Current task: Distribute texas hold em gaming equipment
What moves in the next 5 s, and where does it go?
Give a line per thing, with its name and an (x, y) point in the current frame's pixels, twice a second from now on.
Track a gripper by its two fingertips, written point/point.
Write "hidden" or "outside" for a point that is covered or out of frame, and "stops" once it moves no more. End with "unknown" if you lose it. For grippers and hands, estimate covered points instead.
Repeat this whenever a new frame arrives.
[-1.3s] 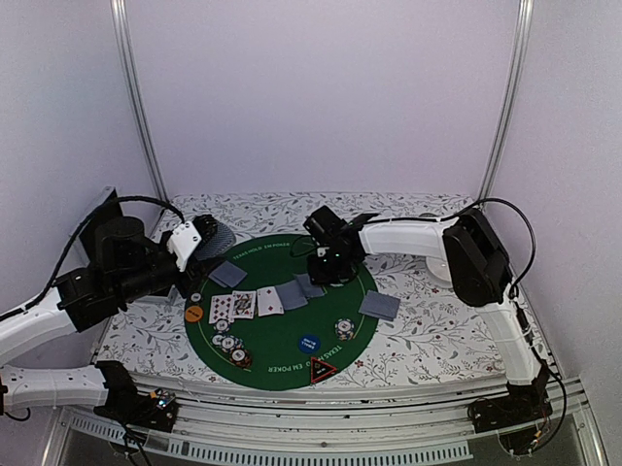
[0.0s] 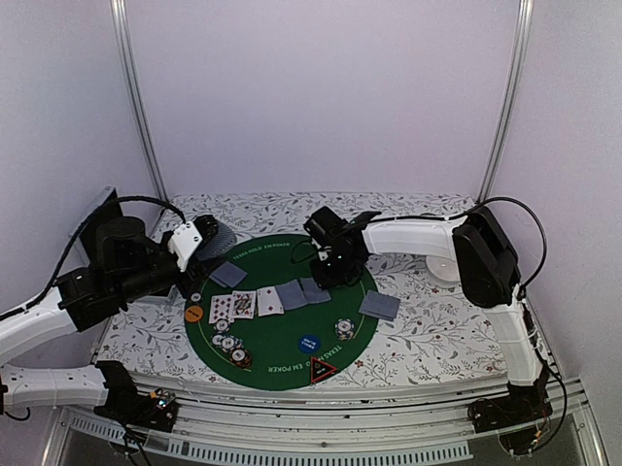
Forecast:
blue-backed deck of cards: (216, 241) (216, 241) (216, 241) (224, 251) (240, 272) (253, 285) (263, 287) (317, 290) (399, 317) (394, 349) (391, 353)
robot's left gripper: (215, 242)/(226, 257) (216, 242)/(226, 258) (215, 242)/(226, 258) (222, 249)/(231, 266) (255, 290)/(257, 310) (263, 284)/(266, 302) (260, 284)/(263, 302) (251, 256)/(265, 305) (243, 250)/(260, 298) stops
robot's right gripper: (320, 286)/(330, 283) (325, 292)/(327, 292) (326, 282)/(326, 282) (323, 273)/(333, 269) (314, 230)/(338, 225) (268, 267)/(279, 256) (256, 278)/(258, 276) (322, 273)/(324, 273) (416, 328)/(418, 329) (392, 344)/(393, 345) (396, 342)/(410, 348)

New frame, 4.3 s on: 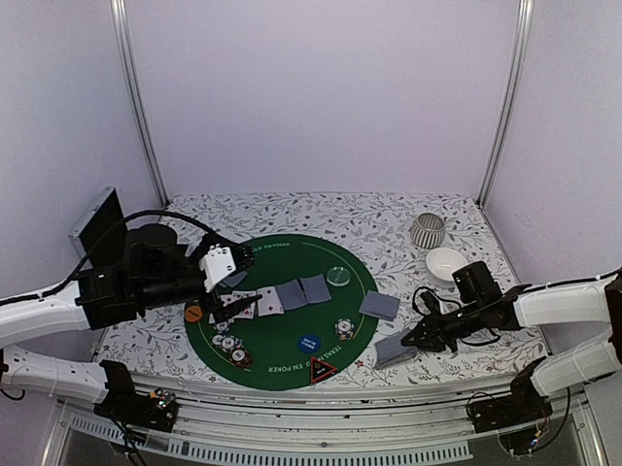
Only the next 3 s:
robot's left gripper: (243, 249)/(260, 297) (242, 248)/(260, 296) (242, 249)/(259, 297) (175, 200)/(210, 220) (116, 223)/(150, 217) (123, 230)/(156, 228) (138, 243)/(169, 242)
robot's right gripper: (403, 344)/(405, 346) (392, 344)/(402, 349) (397, 323)/(416, 329) (452, 191)/(482, 200) (490, 228)/(520, 236) (476, 246)/(506, 247) (470, 236)/(500, 234)

